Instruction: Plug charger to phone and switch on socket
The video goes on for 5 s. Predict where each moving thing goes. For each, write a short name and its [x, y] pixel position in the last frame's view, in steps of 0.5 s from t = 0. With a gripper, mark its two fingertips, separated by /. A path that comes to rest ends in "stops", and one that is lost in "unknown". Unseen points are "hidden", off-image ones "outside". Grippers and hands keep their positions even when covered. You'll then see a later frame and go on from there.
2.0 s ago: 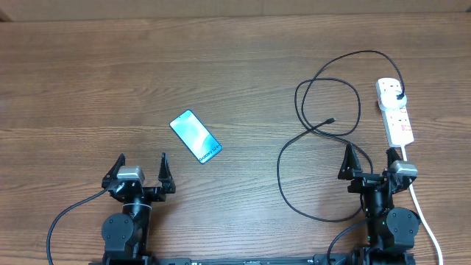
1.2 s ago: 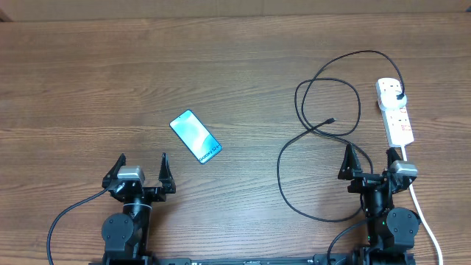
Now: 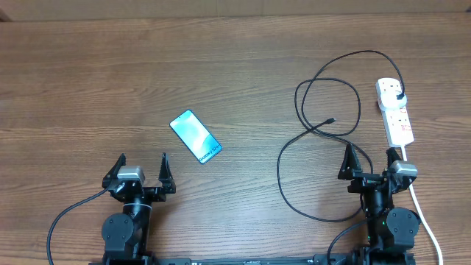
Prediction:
robot's left gripper: [125, 156]/[164, 155] [125, 156]/[164, 155] [125, 156]/[164, 155] [125, 156]/[164, 155] [125, 156]/[164, 155] [124, 156]/[164, 155] [131, 155]/[171, 158] [118, 136]/[162, 138] [140, 115]/[179, 115] [152, 118]/[186, 110] [158, 107]/[194, 93]

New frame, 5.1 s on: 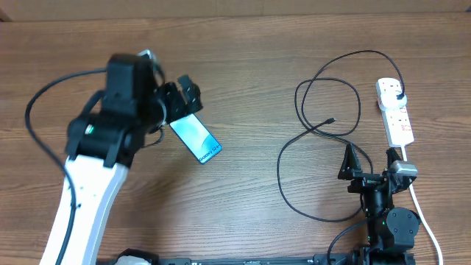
robot's left gripper: [160, 106]/[196, 89] [170, 125]/[199, 102] [177, 139]/[204, 119] [183, 147]/[208, 128] [183, 146]/[209, 128] [186, 145]/[208, 131] [183, 137]/[210, 131] [181, 134]/[213, 129] [181, 134]/[212, 130] [180, 136]/[212, 130] [184, 136]/[208, 131]

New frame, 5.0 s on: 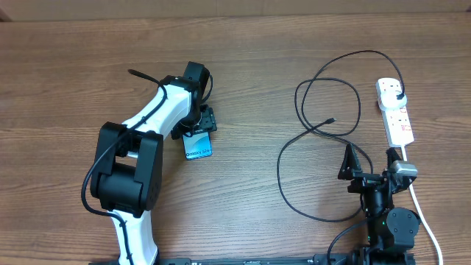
blue-screen smartphone: [196, 134] [196, 138] [197, 142] [202, 146] [214, 152] [219, 152] [223, 152] [224, 152] [229, 146] [234, 140] [240, 132]
robot's left gripper: [184, 136]/[208, 131] [183, 139]/[207, 134] [183, 143]/[208, 138] [190, 152]/[215, 147] [204, 157]/[228, 149] [210, 159]/[233, 149] [214, 158]/[236, 147] [216, 157]/[237, 146] [219, 154]/[240, 142] [226, 147]/[245, 134] [232, 136]/[249, 122]
robot's right gripper: [351, 145]/[389, 149] [351, 145]/[390, 149] [351, 145]/[390, 149] [351, 145]/[389, 149] [351, 145]/[389, 149] [351, 145]/[389, 149] [351, 145]/[390, 149] [344, 146]/[380, 147] [331, 151]/[341, 153] [319, 154]/[333, 161] [293, 145]/[315, 150]

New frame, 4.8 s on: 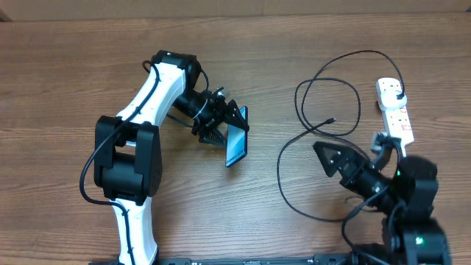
blue-screen smartphone: [237, 136] [244, 125] [249, 116] [249, 116] [249, 116] [249, 116] [249, 116] [253, 119] [259, 122] [263, 124] [262, 126]
robot's left gripper: [230, 142]/[247, 128] [239, 126]/[253, 109] [242, 123]/[256, 103] [243, 123]/[256, 103] [243, 123]/[256, 103] [243, 123]/[256, 103] [243, 124]/[256, 104] [235, 131]/[252, 104] [204, 125]/[216, 100] [159, 134]/[189, 132] [142, 135]/[180, 141]
robot's right gripper: [315, 145]/[333, 155] [263, 159]/[292, 162] [241, 142]/[273, 146] [235, 126]/[262, 129] [241, 120]/[259, 123] [248, 120]/[256, 121] [252, 122]/[252, 123] [252, 129]/[252, 129] [268, 128]/[268, 128] stops

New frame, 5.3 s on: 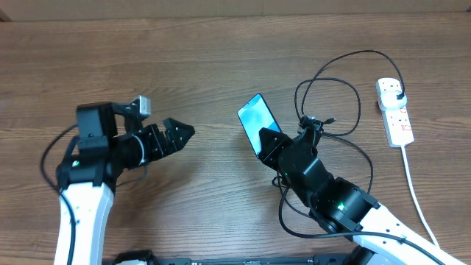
blue-screen smartphone: [261, 127] [239, 131] [223, 137] [210, 142] [210, 141] [210, 140] [208, 138] stops
robot's left gripper: [168, 142]/[193, 129] [191, 152]/[203, 127] [197, 153]/[203, 124] [200, 149]/[202, 128] [208, 144]/[209, 130] [215, 136]/[215, 134] [210, 130]/[210, 129] [203, 133]/[203, 133] stops
robot's right gripper: [266, 132]/[266, 132] [241, 134]/[241, 135] [229, 139]/[229, 139] [219, 145]/[219, 145] [219, 145]/[219, 145] [221, 141]/[221, 141] [234, 138]/[239, 158] [295, 128]/[311, 144] [325, 109]/[337, 122] [318, 118]/[328, 127] [313, 119]/[318, 125]

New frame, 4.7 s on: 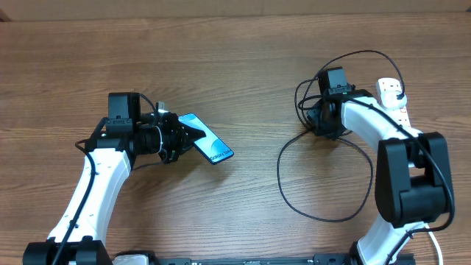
blue-screen smartphone: [205, 138] [205, 140] [206, 142] [209, 119] [213, 106] [216, 109] [216, 109] [216, 109] [218, 110] stops
black charger cable: [333, 130] [332, 130] [332, 130] [331, 134] [327, 140] [321, 145] [318, 143] [319, 144] stops
robot's left gripper: [203, 135]/[203, 135] [203, 137]/[203, 136] [203, 139]/[203, 139] [204, 123]/[204, 123] [216, 99]/[216, 99] [217, 105]/[217, 105] [217, 105]/[217, 105] [217, 105]/[217, 105] [220, 107]/[220, 107] stops
robot's right gripper: [317, 119]/[325, 127] [309, 122]/[315, 127] [312, 125]/[312, 125] [310, 110]/[311, 110] [265, 162]/[265, 162] [239, 178]/[239, 178] [233, 169]/[233, 169] [238, 175]/[238, 175] [237, 174]/[237, 174] [237, 177]/[237, 177] [239, 179]/[239, 179]

